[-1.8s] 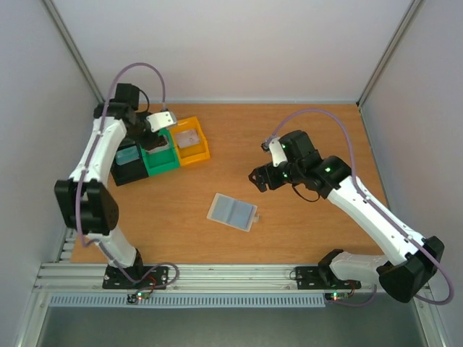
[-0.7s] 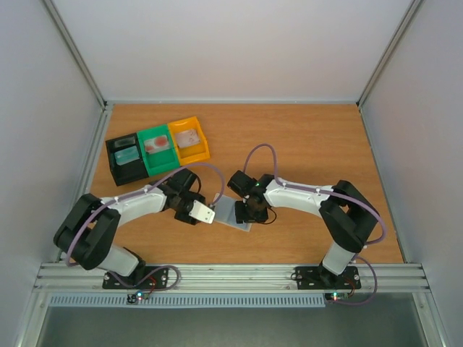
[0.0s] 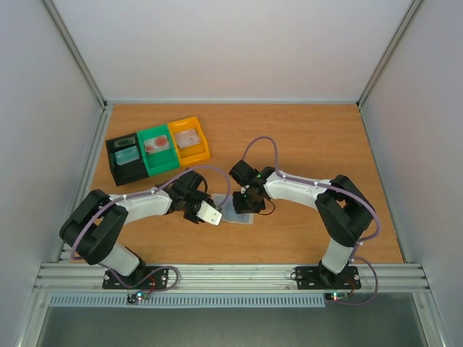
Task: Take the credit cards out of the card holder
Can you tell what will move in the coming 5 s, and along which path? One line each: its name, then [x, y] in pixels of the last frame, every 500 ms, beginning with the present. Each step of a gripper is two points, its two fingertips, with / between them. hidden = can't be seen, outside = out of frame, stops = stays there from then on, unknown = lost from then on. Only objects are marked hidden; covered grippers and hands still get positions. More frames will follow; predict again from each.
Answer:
robot's left gripper: [217, 210]/[213, 219] [219, 212]/[215, 220] [221, 210]/[216, 222] [229, 202]/[221, 219] [235, 205]/[226, 222] [234, 204]/[226, 221] [230, 178]/[238, 197] [221, 196]/[237, 205] [225, 199]/[240, 208] [222, 205]/[231, 210] [220, 202]/[228, 208]
robot's right gripper: [236, 213]/[243, 210] [222, 206]/[231, 201] [224, 206]/[237, 201] [227, 200]/[240, 195] [237, 199]/[244, 197] [236, 197]/[237, 196] [238, 199]/[238, 199] [237, 199]/[237, 199] [234, 198]/[234, 198] stops

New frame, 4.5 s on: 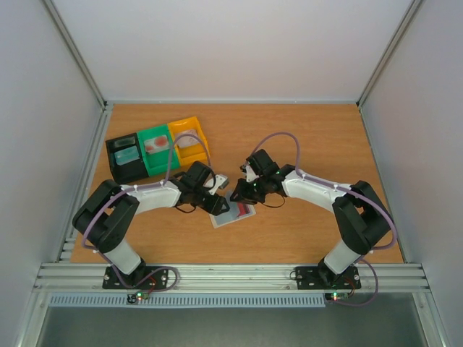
card holder with clear sleeves: [230, 208] [232, 200] [233, 191] [235, 182] [234, 179] [233, 175] [233, 171] [237, 168] stops
robot's left gripper: [222, 205]/[230, 210] [220, 200]/[228, 207] [211, 187]/[225, 198] [214, 185]/[223, 191] [216, 181]/[222, 187] [225, 185]/[225, 185] [228, 181]/[228, 181] [229, 179]/[229, 180] stops
robot's right gripper: [231, 200]/[234, 200] [233, 201]/[236, 201] [236, 196]/[236, 196] [241, 181]/[241, 181] [244, 177]/[244, 177] [239, 179]/[242, 176] [231, 185]/[237, 173] [230, 185]/[238, 169] [241, 177]/[256, 161] [235, 184]/[252, 163] [244, 179]/[262, 160]

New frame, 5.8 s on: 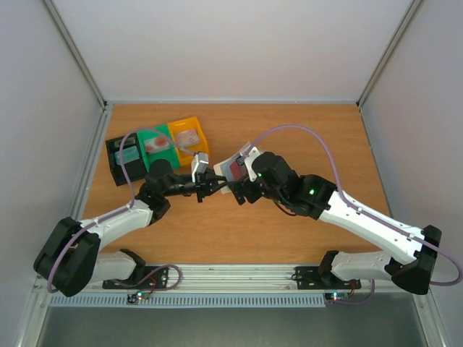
card holder with clear sleeves: [237, 168] [237, 168] [237, 169] [237, 169] [238, 170] [241, 171] [249, 170] [257, 170] [250, 171] [236, 173] [235, 172]
white card with red circles: hidden hidden hidden hidden [245, 166] [250, 171] [258, 171] [266, 170] [257, 172] [242, 175] [236, 177]
robot's left gripper: [232, 180]/[232, 181] [232, 181]/[232, 181] [232, 181]/[232, 181] [232, 181]/[232, 181] [232, 182]/[232, 182] [232, 184]/[232, 185] [231, 187]/[231, 187] [220, 171]/[226, 181] [236, 183]/[237, 192] [237, 185]/[239, 190] [235, 182]/[235, 186]
robot's right gripper: [231, 188]/[249, 162] [237, 183]/[256, 159] [234, 185]/[252, 161] [234, 184]/[252, 161] [244, 177]/[257, 162] [250, 175]/[256, 169] [247, 177]/[247, 177] [261, 173]/[261, 173] [255, 174]/[255, 174] [238, 177]/[238, 177] [234, 180]/[234, 180]

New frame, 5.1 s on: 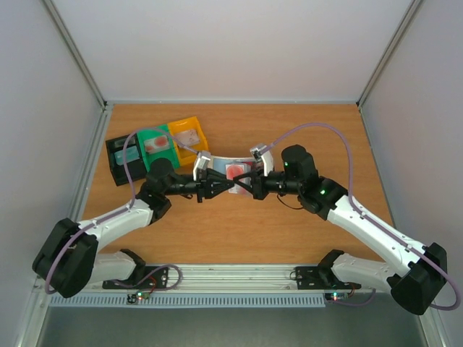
card holder with clear sleeves: [234, 172] [233, 174] [231, 188] [250, 204] stops
white card with red circles: [235, 178] [234, 179] [228, 189] [220, 197] [222, 207] [222, 213] [228, 200] [241, 170] [234, 146] [232, 142] [230, 140]
robot's left gripper: [234, 183]/[234, 185] [231, 184]/[231, 184] [222, 192]/[222, 192] [218, 197]/[218, 197] [218, 201]/[218, 201] [218, 216]/[218, 216] [220, 210]/[219, 214] [228, 161]/[232, 186] [236, 142]/[235, 154] [235, 145]/[232, 154] [233, 144]/[233, 144]
robot's right gripper: [234, 180]/[234, 180] [237, 186]/[240, 182] [242, 194]/[242, 194] [250, 203]/[251, 203] [257, 192]/[271, 183] [226, 216]/[228, 198] [228, 207]/[228, 207] [250, 171]/[250, 171] [240, 146]/[240, 146] stops

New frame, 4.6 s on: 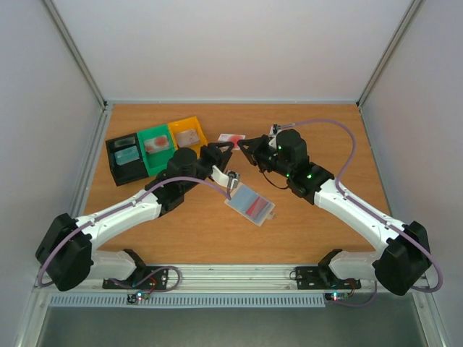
white card with red circles: [231, 142] [229, 140] [224, 145] hidden hidden hidden hidden hidden hidden [158, 145] [158, 145]
robot's left gripper: [235, 145]/[233, 153] [233, 144]/[233, 144] [209, 148]/[209, 148] [158, 144]/[158, 144] [162, 137]/[162, 137] [160, 141]/[160, 141] [161, 139]/[161, 139] [161, 137]/[162, 142] [161, 131]/[168, 154] [165, 134]/[169, 147] [166, 151]/[167, 154]
robot's right gripper: [238, 143]/[238, 143] [238, 143]/[238, 143] [239, 139]/[256, 147] [254, 146]/[279, 147] [263, 147]/[289, 148] [266, 140]/[293, 142] [268, 138]/[294, 141] [268, 138]/[294, 140] [267, 138]/[292, 140] [265, 145]/[290, 145] [267, 147]/[293, 147]

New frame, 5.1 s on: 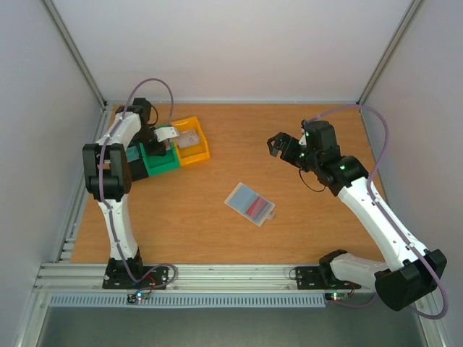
robot's left gripper: [165, 152]/[166, 155] [164, 148]/[166, 152] [164, 146]/[167, 153] [198, 141]/[200, 161] [212, 180]/[227, 190] [217, 177]/[235, 190] [213, 197]/[224, 216] [229, 190]/[228, 207] [229, 200]/[223, 212] [232, 201]/[226, 212] [232, 202]/[226, 214]
robot's right gripper: [267, 147]/[292, 147] [266, 144]/[292, 144] [266, 147]/[291, 147] [252, 196]/[266, 192] [256, 213]/[271, 211] [260, 212]/[273, 207] [254, 202]/[264, 194] [251, 195]/[262, 189] [253, 203]/[262, 200] [238, 200]/[246, 198] [235, 196]/[243, 194]

